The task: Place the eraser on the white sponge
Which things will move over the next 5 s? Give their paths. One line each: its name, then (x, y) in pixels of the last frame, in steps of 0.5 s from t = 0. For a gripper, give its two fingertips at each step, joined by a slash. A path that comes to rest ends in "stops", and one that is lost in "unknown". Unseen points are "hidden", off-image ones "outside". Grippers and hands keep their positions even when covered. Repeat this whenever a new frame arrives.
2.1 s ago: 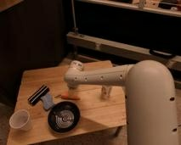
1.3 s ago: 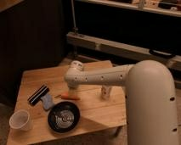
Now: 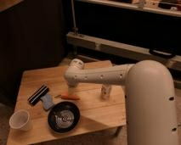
robot's right gripper: (72, 77)/(70, 94) (66, 74)/(67, 91) (66, 74)/(67, 91) (58, 75)/(68, 89) (47, 75)/(60, 88) (32, 79)/(46, 90) (35, 80)/(48, 90) (35, 80)/(48, 90) (35, 80)/(49, 90) (35, 80)/(49, 90) (41, 79)/(51, 92)

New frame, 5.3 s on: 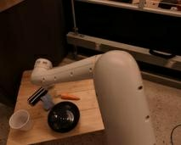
robot's right gripper: (50, 78)/(55, 96) (61, 77)/(59, 97) (66, 75)/(60, 94) (73, 72)/(59, 84) (77, 71)/(60, 78) (76, 71)/(59, 76) (75, 70)/(57, 70) (74, 70)/(56, 70) (63, 78)/(43, 74) (53, 81)/(32, 76) (52, 78)/(33, 76)

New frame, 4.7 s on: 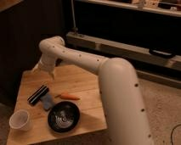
robot's right gripper: (51, 79)/(31, 74) (53, 80)/(34, 78) (53, 86)/(35, 79) (50, 84)/(32, 79) (51, 87)/(33, 83) (50, 88)/(33, 84) (50, 90)/(33, 86) (49, 90)/(31, 87) (45, 91)/(34, 90) (45, 92)/(34, 90) (41, 90)/(39, 90)

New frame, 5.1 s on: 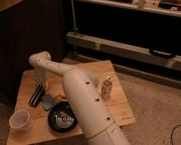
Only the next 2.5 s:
black striped eraser: (37, 96) (40, 90) (43, 84) (47, 78) (49, 85) (52, 92)
grayish white sponge: (48, 102) (50, 102) (53, 102) (55, 102) stops
orange carrot: (69, 97) (72, 97) (75, 96) (77, 96) stops
robot's right gripper: (41, 90)/(40, 89) (47, 87)/(46, 87) (51, 80)/(50, 80) (48, 73)/(47, 72) (52, 81)/(51, 81) (55, 87)/(54, 87)

